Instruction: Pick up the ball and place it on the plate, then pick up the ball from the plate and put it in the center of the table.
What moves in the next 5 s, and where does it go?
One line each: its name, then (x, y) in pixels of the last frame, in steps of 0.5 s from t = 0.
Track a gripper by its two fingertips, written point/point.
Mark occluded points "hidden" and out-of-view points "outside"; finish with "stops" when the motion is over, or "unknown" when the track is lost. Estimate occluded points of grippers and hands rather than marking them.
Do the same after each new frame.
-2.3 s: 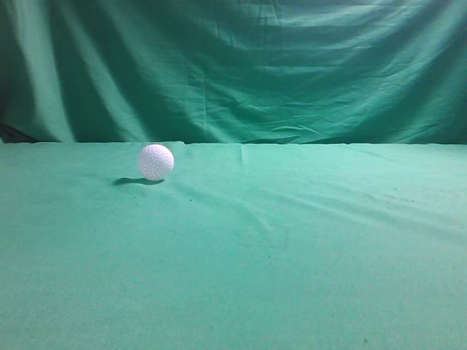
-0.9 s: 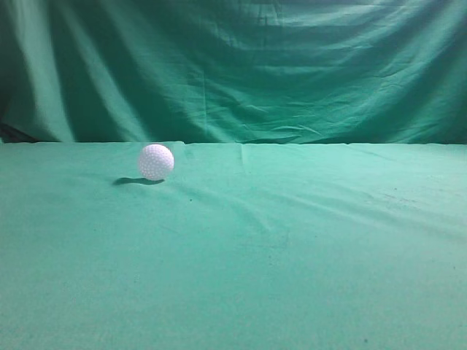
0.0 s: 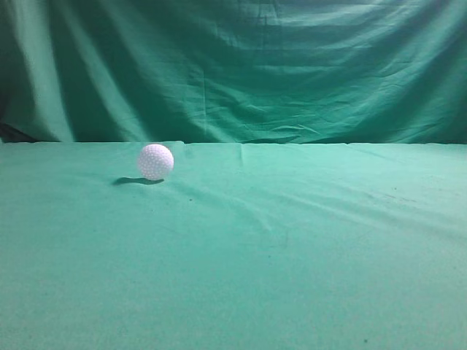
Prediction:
white dimpled ball: (155, 162) (155, 162) (155, 162) (155, 162) (155, 162) (158, 146) (161, 123) (107, 64) (31, 1) hidden hidden
left gripper: outside outside outside (123, 107)/(143, 106) (131, 153)/(169, 158) (139, 153)/(179, 157) (146, 130)/(181, 132) (92, 70)/(126, 70) (14, 7)/(51, 4) outside outside

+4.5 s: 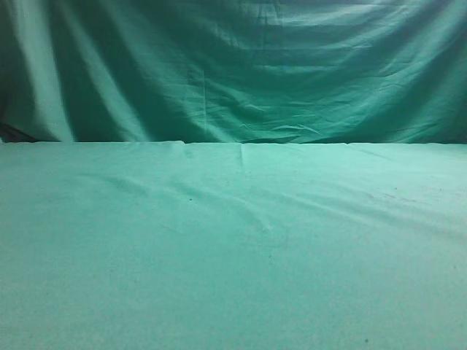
white dimpled ball: hidden hidden hidden hidden (75, 190) (197, 208) (304, 215) (349, 206) (358, 192) (358, 188) (358, 188)

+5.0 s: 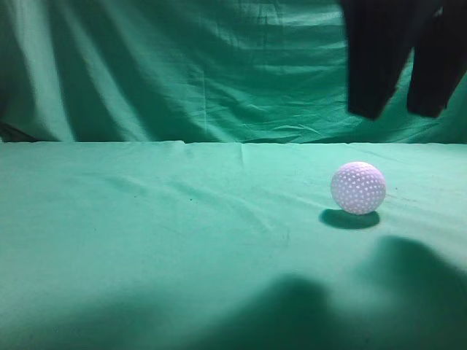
white dimpled ball: (358, 188) (358, 188) (326, 148) (246, 49) (158, 125) (146, 160) stops
right gripper: (363, 115)/(424, 114) (337, 175)/(389, 168) (292, 169)/(336, 162) (218, 62)/(257, 64) (133, 139)/(170, 138) (117, 177)/(162, 171) outside outside outside outside outside

